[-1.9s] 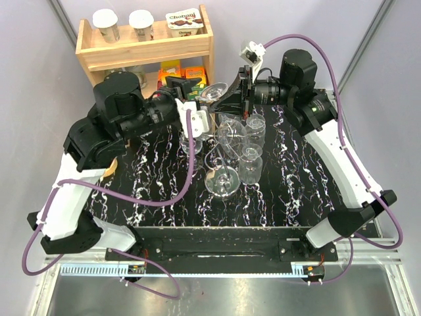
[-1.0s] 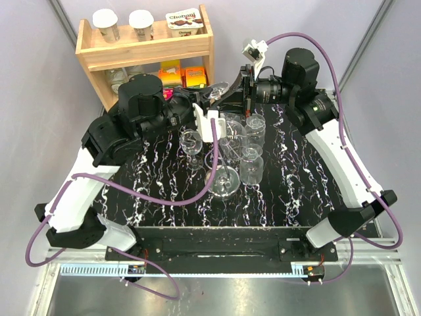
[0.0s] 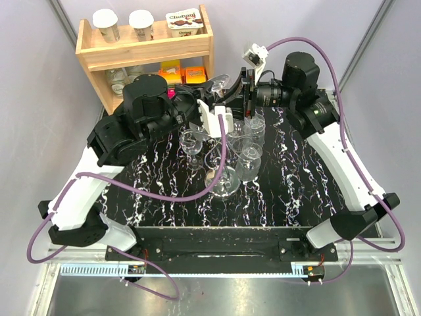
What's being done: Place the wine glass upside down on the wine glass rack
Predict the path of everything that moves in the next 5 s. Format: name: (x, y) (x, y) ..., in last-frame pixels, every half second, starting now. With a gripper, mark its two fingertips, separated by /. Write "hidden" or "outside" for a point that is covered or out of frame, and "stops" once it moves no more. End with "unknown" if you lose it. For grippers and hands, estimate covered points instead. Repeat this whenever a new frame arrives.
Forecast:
clear wine glass: (234, 117) (235, 116) (235, 117) (237, 115) (253, 118) (263, 148) (261, 170) (259, 172) (257, 174) (255, 172) (255, 169)
robot's left gripper: (212, 84)/(212, 85) (210, 82)/(211, 84) (212, 83)/(212, 84) (201, 58)/(210, 86) (162, 50)/(186, 85) (160, 77)/(181, 104) (141, 87)/(165, 109) (154, 118)/(172, 140) (169, 120)/(182, 141) (183, 130)/(192, 145) (190, 137)/(191, 137)
robot's right gripper: (212, 112)/(212, 106) (215, 111)/(215, 106) (217, 107)/(217, 106) (221, 103)/(221, 102) (237, 98)/(237, 98) (254, 141)/(254, 141) (236, 168)/(236, 168) (240, 173)/(240, 173) (245, 169)/(245, 169) (243, 167)/(243, 166) (242, 163)/(242, 162)

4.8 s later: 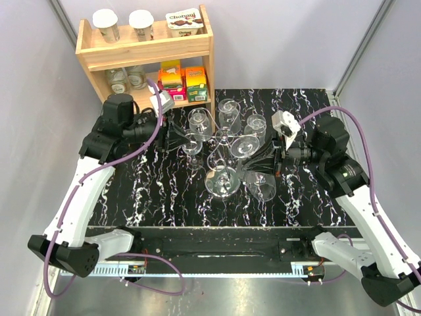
clear wine glass: (255, 170) (255, 167) (259, 167) (263, 167) (268, 161) (275, 153) (276, 154) (276, 154) (276, 154) (275, 155) (272, 156)
ribbed glass goblet: (201, 125) (198, 132) (196, 135) (193, 137) stops
ribbed glass goblet: (229, 116) (226, 118) (221, 119) (216, 118) (216, 118) (216, 118) hidden hidden hidden hidden hidden
ribbed glass goblet: (255, 132) (254, 130) (251, 129) (247, 126) (247, 126) (247, 126) (247, 126) (249, 125) (248, 123) (244, 119) (243, 118)
ribbed glass goblet: (249, 163) (252, 161) (252, 160) (252, 159) (252, 158) (253, 157) (253, 157) (254, 156) (256, 151) (257, 145) (258, 142)
robot's left gripper: (188, 135)/(191, 141) (193, 140)/(194, 140) (185, 138)/(193, 152) (175, 128)/(188, 151) (207, 105)/(217, 130) (222, 120)/(229, 140) (227, 129)/(228, 134) (231, 131)/(231, 132) (232, 127)/(232, 127) (231, 122)/(232, 123) (229, 120)/(230, 120)
robot's right gripper: (242, 164)/(242, 163) (242, 160)/(242, 160) (246, 160)/(246, 160) (249, 161)/(249, 161) (257, 151)/(257, 151) (263, 145)/(263, 144) stops

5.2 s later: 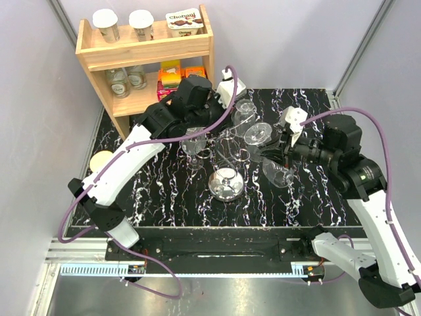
clear wine glass: (270, 157) (264, 165) (255, 169) (250, 170) (246, 169) (243, 165) (240, 161) (239, 169) (241, 177) (244, 180) (246, 180)
ribbed glass goblet: (244, 118) (244, 120) (245, 121) (245, 122) (245, 122) (244, 120) (242, 117) (244, 118) (247, 121) (250, 123) (252, 125)
ribbed glass goblet: (258, 143) (258, 145) (258, 147) (258, 147) (258, 147) (257, 144) (256, 138) (257, 141) (259, 144) (262, 148) (263, 152)
robot's left gripper: (232, 122)/(232, 123) (230, 126)/(230, 126) (231, 130)/(231, 130) (231, 129)/(231, 130) (231, 129)/(231, 130) (233, 128)/(233, 129) (231, 124)/(231, 124) (233, 125)/(234, 126) (235, 126)/(235, 127) (237, 129)/(238, 129) (239, 132)/(240, 133)
robot's right gripper: (258, 148)/(259, 148) (254, 160)/(254, 159) (245, 164)/(245, 164) (237, 161)/(237, 160) (236, 161)/(236, 160) (234, 161)/(234, 160) (230, 155)/(230, 154) (228, 164)/(228, 164) (229, 169)/(229, 169) (234, 174)/(233, 173) (238, 176)/(238, 175)

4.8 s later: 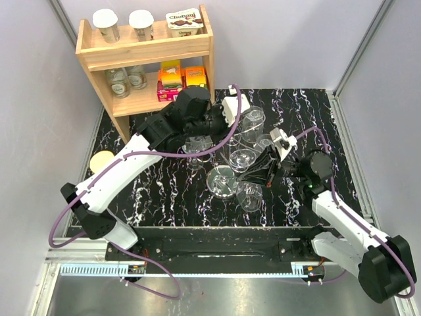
clear wine glass: (247, 181) (246, 179) (236, 176) (238, 177) (235, 180) (234, 173) (234, 174) (234, 174) (234, 174) (234, 173) (235, 177)
robot's left gripper: (239, 131)/(240, 132) (240, 132)/(240, 133) (237, 131)/(237, 131) (234, 132)/(234, 133) (235, 134)/(236, 135) (236, 112)/(241, 124) (180, 78)/(198, 99) (151, 111)/(163, 133) (165, 123)/(169, 143) (175, 115)/(183, 126) (180, 119)/(189, 127)
robot's right gripper: (237, 175)/(236, 175) (238, 176)/(238, 176) (240, 190)/(237, 172) (245, 191)/(244, 174) (257, 207)/(258, 188) (261, 206)/(263, 187) (265, 198)/(271, 178) (267, 178)/(277, 161) (268, 175)/(278, 159) (268, 174)/(279, 158) (269, 177)/(280, 161)

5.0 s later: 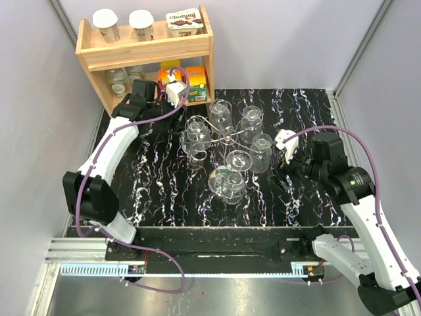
clear wine glass: (192, 148) (192, 148) (191, 149) (187, 153) (161, 138) (155, 102) (166, 79) (177, 71) (185, 72) (191, 75) (197, 75)
robot's left gripper: (180, 119)/(189, 127) (178, 127)/(187, 134) (183, 131)/(188, 135) (181, 138)/(181, 139) (148, 126)/(148, 127) (130, 93)/(130, 93) (137, 62)/(137, 62) (155, 61)/(155, 61) (166, 71)/(166, 72) (181, 87)/(181, 87) (190, 93)/(190, 93)
robot's right gripper: (269, 177)/(280, 161) (269, 178)/(280, 162) (270, 180)/(280, 164) (270, 180)/(281, 165) (270, 171)/(281, 153) (250, 153)/(254, 137) (220, 118)/(222, 104) (201, 108)/(201, 98) (203, 101)/(205, 90) (202, 91)/(206, 78) (200, 85)/(205, 72)

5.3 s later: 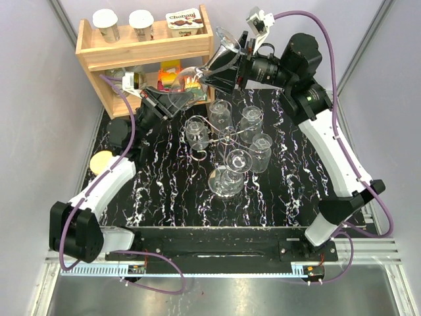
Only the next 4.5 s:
clear wine glass: (199, 74) (204, 72) (208, 69) (210, 69) (210, 73) (211, 90) (212, 110) (211, 113) (213, 110) (217, 111)
robot's left gripper: (195, 93)/(195, 93) (204, 95)/(204, 95) (209, 92)/(209, 92) (210, 92)/(210, 92) (213, 96)/(213, 96) (220, 96)/(219, 96) (242, 121)/(242, 121) (240, 125)/(240, 125) (221, 107)/(221, 109) (205, 89)/(205, 98)
robot's right gripper: (199, 80)/(204, 67) (198, 73)/(202, 62) (199, 69)/(202, 59) (200, 70)/(203, 61) (197, 69)/(198, 62) (199, 69)/(198, 63) (191, 93)/(190, 89) (191, 97)/(191, 94) (195, 91)/(195, 87) (199, 92)/(199, 88)

